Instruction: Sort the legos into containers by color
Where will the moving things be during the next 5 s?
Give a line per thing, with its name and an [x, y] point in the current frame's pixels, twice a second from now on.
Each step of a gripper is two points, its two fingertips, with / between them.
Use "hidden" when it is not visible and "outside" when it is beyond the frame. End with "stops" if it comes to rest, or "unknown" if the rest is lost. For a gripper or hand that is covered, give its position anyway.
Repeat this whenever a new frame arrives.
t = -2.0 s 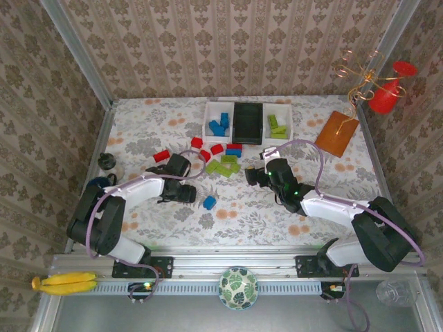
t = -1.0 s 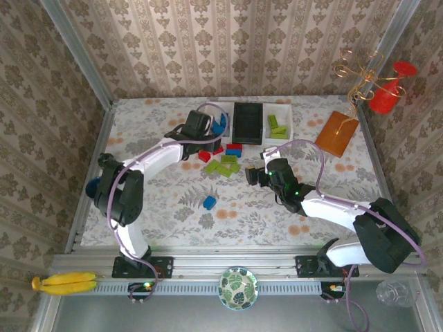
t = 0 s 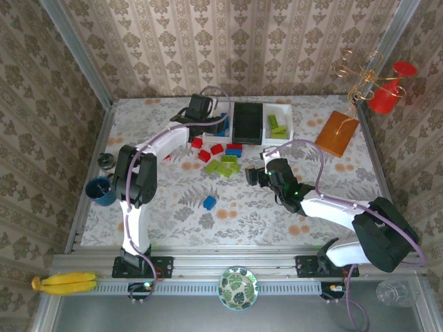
robot's left gripper: [206, 121]/[220, 123] [235, 111]/[248, 115] [239, 105]/[257, 112] [215, 128]/[234, 136] [188, 176]/[207, 181] [194, 148]/[211, 152] [198, 150]/[213, 154] [199, 154]/[212, 157] [199, 152]/[208, 154] [232, 120]/[240, 123] [237, 109]/[251, 114]
robot's right gripper: [250, 168]/[273, 162] [271, 160]/[296, 160] [273, 158]/[298, 158] [268, 162]/[291, 161] [264, 165]/[288, 163] [254, 167]/[277, 162] [251, 168]/[274, 163] [251, 167]/[274, 161] [252, 166]/[275, 161] [262, 163]/[286, 160] [262, 162]/[287, 159]

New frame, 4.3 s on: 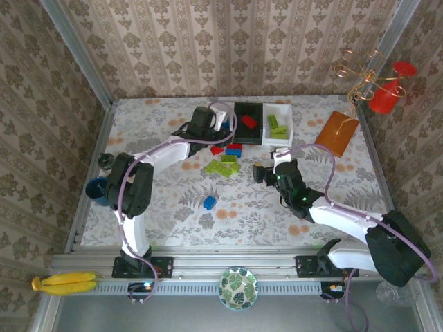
long red lego brick: hidden hidden hidden hidden hidden hidden [167, 155] hidden hidden [242, 126] [240, 127]
robot's left gripper: [221, 132]/[230, 135] [238, 113]/[248, 116] [216, 123]/[233, 130] [152, 155]/[174, 153] [155, 154]/[175, 151] [158, 153]/[173, 150] [170, 144]/[184, 142] [226, 110]/[240, 112] [232, 105]/[250, 111] [194, 135]/[215, 140] [183, 143]/[201, 145]

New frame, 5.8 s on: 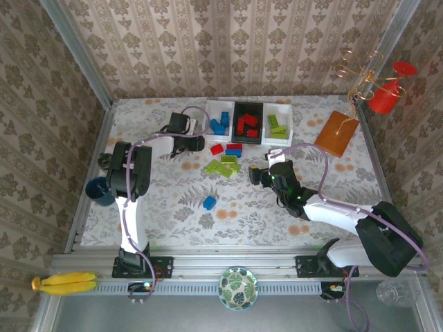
small red lego brick: hidden hidden [244, 112] [247, 113] [250, 114] stops
small green lego brick: [235, 167] [235, 167] [235, 167] [235, 167] [235, 167] [234, 167] [232, 163] [229, 160] [228, 159] hidden hidden
robot's left gripper: [191, 143]/[202, 143] [191, 142]/[200, 143] [239, 115]/[247, 117] [242, 109]/[257, 114] [196, 139]/[215, 144] [180, 164]/[198, 166] stops
robot's right gripper: [254, 166]/[278, 162] [255, 167]/[278, 162] [262, 162]/[287, 159] [265, 161]/[290, 159] [252, 165]/[275, 159] [237, 172]/[255, 165] [237, 174]/[249, 168] [230, 166]/[239, 162] [230, 171]/[235, 168] [227, 159]/[238, 155] [220, 159]/[236, 156]

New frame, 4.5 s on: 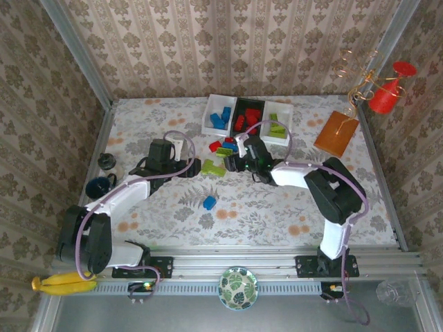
red lego brick: [251, 120] [251, 120] [251, 120] [251, 120] [251, 120] [251, 120] [251, 120] [251, 120] [245, 126] [237, 131] [234, 124]
small red lego brick: [251, 130] [251, 130] [251, 130] [251, 130] [251, 130] [251, 130] [251, 130] [251, 130] [246, 136] [239, 141] [236, 133]
long red lego brick: [239, 123] [239, 123] [239, 123] [239, 123] [239, 123] [239, 123] [239, 123] [239, 123] [234, 129] [226, 135] [223, 128]
small red lego brick: [253, 113] [253, 113] [253, 113] [253, 113] [253, 113] [253, 113] [253, 113] [252, 113] [246, 118] [237, 123] [234, 116]
small red lego brick: [215, 146] [215, 146] [215, 146] [215, 146] [215, 146] [215, 146] [215, 146] [215, 146] [214, 150] [211, 156] [210, 155]
long red lego brick: [233, 140] [233, 140] [233, 140] [233, 140] [233, 140] [233, 140] [233, 140] [233, 140] [231, 146] [229, 155] [229, 154]
long blue lego brick: [230, 147] hidden hidden [230, 147] [230, 147] [230, 147] [230, 147] [230, 147] [229, 152] [228, 160] [228, 160]
long green lego brick: [224, 152] [224, 152] [224, 152] [224, 152] [224, 152] [224, 152] [224, 152] [224, 152] [223, 158] [222, 167] [222, 167]
small green lego brick: hidden hidden hidden hidden hidden hidden [270, 122] [269, 125] [264, 130] [257, 133] [253, 125]
white bin with blue legos: [219, 116] [219, 116] [219, 116] [219, 116] [219, 116] [219, 116] [219, 116] [218, 116] [212, 123] [204, 129] [201, 124]
black bin: [247, 119] [247, 119] [247, 119] [247, 119] [247, 119] [247, 119] [247, 119] [247, 119] [241, 125] [233, 130] [230, 123]
white bin with green legos: [276, 123] [276, 123] [276, 123] [276, 123] [276, 123] [276, 123] [276, 123] [276, 123] [271, 127] [264, 130] [260, 122]
robot's left gripper: [180, 161]/[198, 163] [179, 161]/[197, 163] [179, 162]/[197, 164] [179, 162]/[197, 164] [180, 161]/[198, 162] [183, 139]/[201, 137] [194, 120]/[207, 119] [203, 116]/[209, 115] [197, 125]/[200, 125] [190, 135]/[193, 135] [187, 126]/[190, 126]
robot's right gripper: [227, 159]/[238, 155] [220, 159]/[236, 156] [227, 160]/[241, 159] [235, 161]/[243, 161] [266, 127]/[273, 129] [270, 118]/[286, 122] [274, 131]/[291, 135] [275, 136]/[291, 140] [276, 140]/[292, 145] [274, 142]/[291, 146] [264, 145]/[280, 148]

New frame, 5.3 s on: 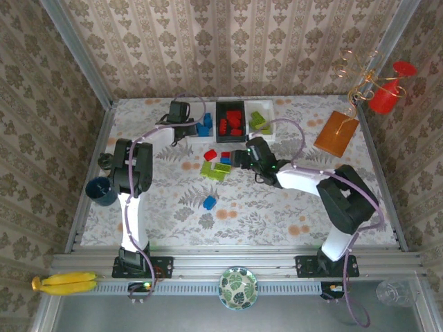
long red lego brick: [229, 154] hidden hidden [237, 151] stops
long blue lego brick: [228, 160] hidden hidden hidden hidden hidden [199, 126] [202, 127] [202, 127] hidden hidden
robot's left gripper: [187, 126]/[191, 126] [177, 126]/[194, 123] [175, 138]/[193, 134] [178, 146]/[195, 142] [168, 152]/[186, 148] [163, 157]/[182, 152] [164, 161]/[182, 156] [192, 162]/[210, 164] [200, 155]/[214, 159] [210, 152]/[217, 155] [217, 143]/[223, 145]
robot's right gripper: [236, 154]/[254, 154] [218, 157]/[239, 155] [232, 161]/[251, 159] [236, 158]/[249, 157] [221, 143]/[235, 141] [194, 116]/[206, 114] [200, 116]/[218, 114] [238, 147]/[258, 143] [251, 159]/[272, 155] [254, 157]/[275, 154] [255, 158]/[276, 155]

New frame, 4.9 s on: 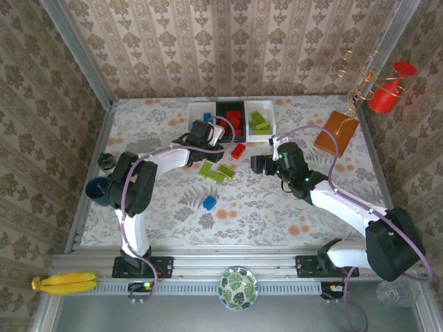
long red lego brick: [237, 151] [237, 151] [237, 151] [237, 151] hidden hidden hidden hidden hidden [225, 120] [225, 120]
robot's left gripper: [215, 149]/[221, 152] [227, 114]/[234, 116] [219, 120]/[232, 125] [185, 154]/[203, 158] [180, 153]/[198, 156] [179, 152]/[197, 155] [179, 152]/[197, 154] [178, 154]/[197, 157] [182, 163]/[201, 165] [194, 183]/[212, 188] [205, 199]/[215, 205]
robot's right gripper: [255, 157]/[276, 154] [255, 159]/[275, 155] [250, 160]/[270, 158] [232, 155]/[251, 155] [232, 154]/[249, 153] [237, 152]/[247, 152] [242, 154]/[249, 154] [227, 114]/[237, 115] [230, 143]/[247, 140] [238, 177]/[256, 169] [259, 166]/[279, 163]

